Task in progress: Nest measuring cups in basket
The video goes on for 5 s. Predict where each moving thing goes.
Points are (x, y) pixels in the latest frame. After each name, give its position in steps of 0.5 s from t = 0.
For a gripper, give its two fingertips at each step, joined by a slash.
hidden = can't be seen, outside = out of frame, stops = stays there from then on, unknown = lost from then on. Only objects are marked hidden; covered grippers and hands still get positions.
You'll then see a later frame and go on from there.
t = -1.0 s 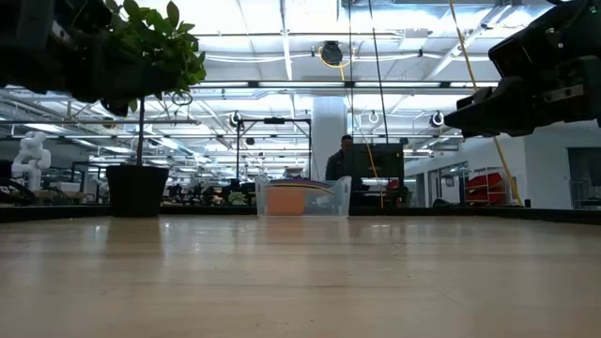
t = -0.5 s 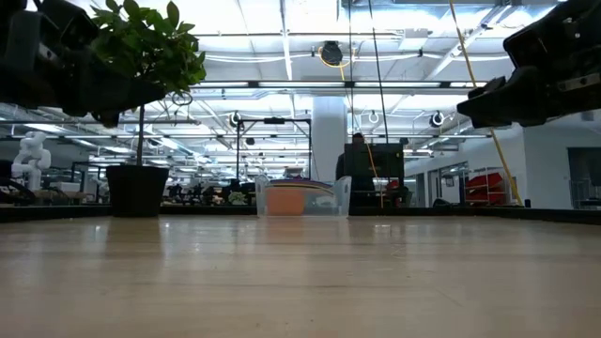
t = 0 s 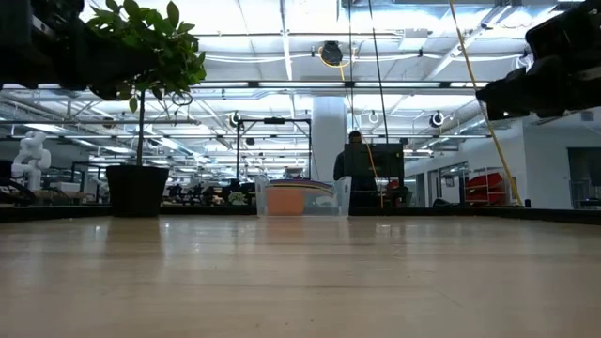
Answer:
robot's left gripper: (160, 58)/(159, 58) (147, 50)/(146, 50) (140, 55)/(140, 54) (139, 58)/(139, 57) (134, 63)/(134, 63) (112, 26)/(111, 26) (117, 40)/(116, 39) (128, 58)/(128, 58) (130, 66)/(130, 66) (136, 74)/(133, 73) (136, 74)/(133, 72)
robot's right gripper: (483, 110)/(483, 110) (484, 94)/(484, 94) (483, 89)/(483, 89) (482, 89)/(482, 89) (481, 85)/(481, 85) stops

